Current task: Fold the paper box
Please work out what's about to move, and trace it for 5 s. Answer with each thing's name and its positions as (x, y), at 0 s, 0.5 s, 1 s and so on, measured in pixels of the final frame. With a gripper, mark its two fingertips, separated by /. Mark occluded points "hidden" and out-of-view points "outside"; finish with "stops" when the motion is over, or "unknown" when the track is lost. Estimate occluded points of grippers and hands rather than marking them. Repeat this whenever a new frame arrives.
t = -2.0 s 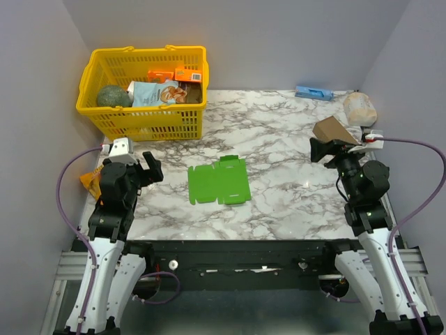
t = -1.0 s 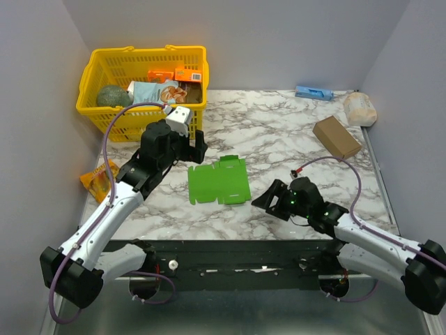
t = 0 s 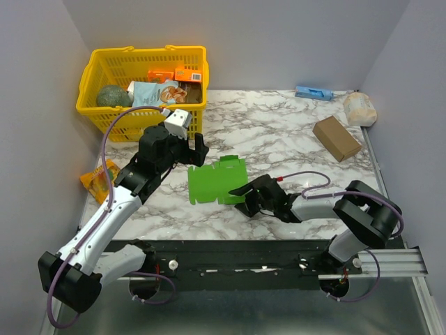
green paper box blank: (220, 181) (217, 181) (215, 169) (214, 170) (213, 172) (212, 173) (217, 174) (222, 179) (228, 190) (227, 192) (227, 195)
robot's left gripper: (186, 140)/(208, 147) (184, 139)/(207, 147) (185, 140)/(207, 148) (180, 136)/(201, 144) (180, 136)/(198, 143) (182, 137)/(195, 143) (189, 144)/(189, 144) (203, 155)/(203, 155) (211, 164)/(211, 164) stops
robot's right gripper: (231, 192)/(236, 205) (235, 200)/(235, 200) (236, 184)/(236, 184) (243, 174)/(243, 174) (240, 178)/(240, 178) (240, 180)/(240, 180) (238, 179)/(239, 179) (248, 178)/(265, 171) (242, 177)/(254, 165) (243, 177)/(247, 172) (241, 177)/(241, 177)

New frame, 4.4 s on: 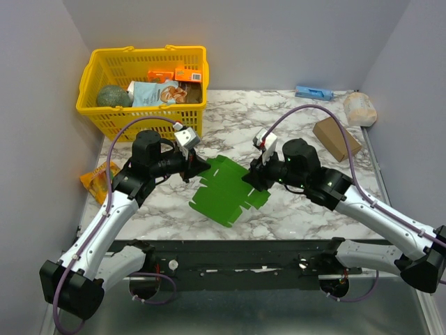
green paper box blank: (227, 191) (227, 194) (226, 198) (226, 200) (225, 202) (225, 205) (225, 206) (227, 208) (228, 205) (232, 201) (235, 201)
robot's left gripper: (211, 165)/(211, 165) (211, 165)/(211, 165) (208, 163)/(215, 168) (188, 168)/(207, 170) (195, 180)/(210, 181) (209, 181)/(217, 183) (215, 186)/(219, 187) (221, 192)/(224, 193) (212, 188)/(226, 192) (215, 202)/(217, 202) (221, 200)/(221, 200)
robot's right gripper: (242, 178)/(248, 170) (241, 178)/(241, 178) (242, 177)/(242, 177) (246, 183)/(246, 183) (246, 187)/(246, 187) (246, 189)/(246, 189) (247, 190)/(247, 190) (249, 190)/(249, 190) (251, 188)/(251, 188) (250, 183)/(250, 183) (247, 186)/(247, 186)

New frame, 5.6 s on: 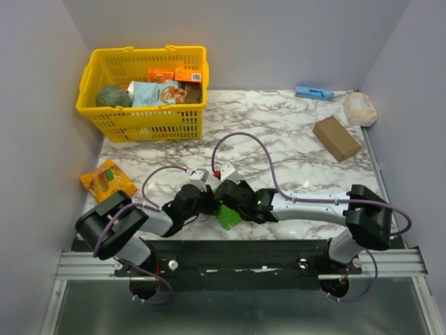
robot's left gripper: (222, 200)/(223, 200) (214, 197)/(224, 199) (208, 171)/(220, 170) (220, 166)/(229, 167) (225, 169)/(233, 170) (228, 176)/(235, 177) (232, 177)/(238, 178) (232, 177)/(242, 178) (234, 173)/(242, 174) (234, 175)/(239, 175) (234, 177)/(237, 178)

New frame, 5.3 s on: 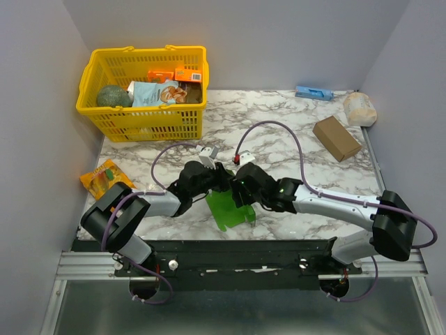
robot's left gripper: (234, 177)/(238, 178) (234, 178)/(238, 179) (234, 179)/(238, 180) (233, 180)/(238, 182) (229, 179)/(239, 183) (203, 166)/(220, 169) (201, 164)/(218, 165) (212, 168)/(225, 171) (218, 176)/(227, 179) (222, 180)/(230, 184) (225, 184)/(232, 189)
robot's right gripper: (233, 197)/(248, 190) (236, 201)/(249, 196) (237, 198)/(248, 194) (239, 199)/(245, 197) (241, 198)/(246, 196) (242, 198)/(247, 195) (244, 199)/(248, 196) stops

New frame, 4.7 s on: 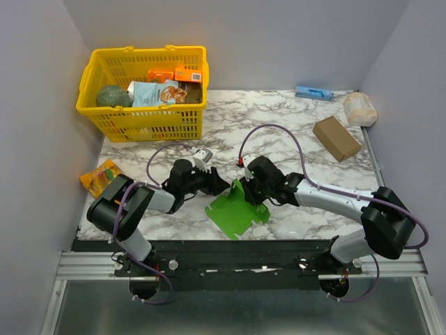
green paper box blank: (237, 210) (237, 209) (237, 209) (237, 209) (238, 209) (238, 211) (238, 214) (239, 214) (249, 204) (251, 200) (252, 201)
robot's left gripper: (222, 180)/(230, 184) (227, 185)/(234, 190) (226, 179)/(232, 184) (228, 179)/(234, 184) (234, 173)/(240, 178) (237, 176)/(239, 178) (238, 181)/(238, 182) (230, 185)/(231, 185) (223, 187)/(224, 187) stops
robot's right gripper: (247, 198)/(251, 195) (246, 197)/(250, 194) (247, 197)/(251, 194) (247, 197)/(251, 194) (247, 197)/(251, 194) (247, 197)/(251, 193) (242, 196)/(256, 186) (243, 196)/(257, 197) (231, 209)/(242, 217) (251, 183)/(259, 194) (241, 174)/(248, 184)

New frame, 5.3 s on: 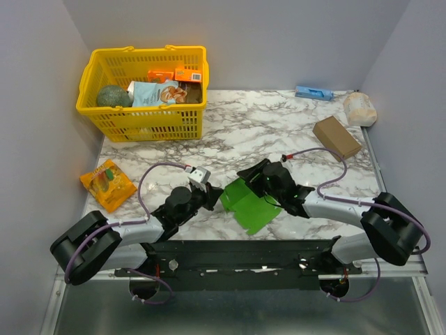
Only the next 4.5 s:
green paper box blank: (252, 202) (253, 203) (253, 205) (254, 205) (254, 205) (254, 205) (254, 205) (255, 209) (256, 213) (257, 206)
robot's left gripper: (222, 188)/(222, 189) (223, 191)/(223, 191) (223, 192)/(223, 192) (226, 194)/(226, 194) (222, 178)/(239, 187) (219, 181)/(235, 190) (227, 189)/(233, 192) (233, 189)/(237, 193) stops
robot's right gripper: (239, 172)/(246, 181) (241, 174)/(244, 179) (241, 176)/(245, 180) (242, 178)/(246, 182) (243, 173)/(250, 179) (248, 168)/(258, 177) (251, 167)/(261, 175) (244, 174)/(256, 183) (241, 177)/(247, 183) (242, 182)/(243, 183)

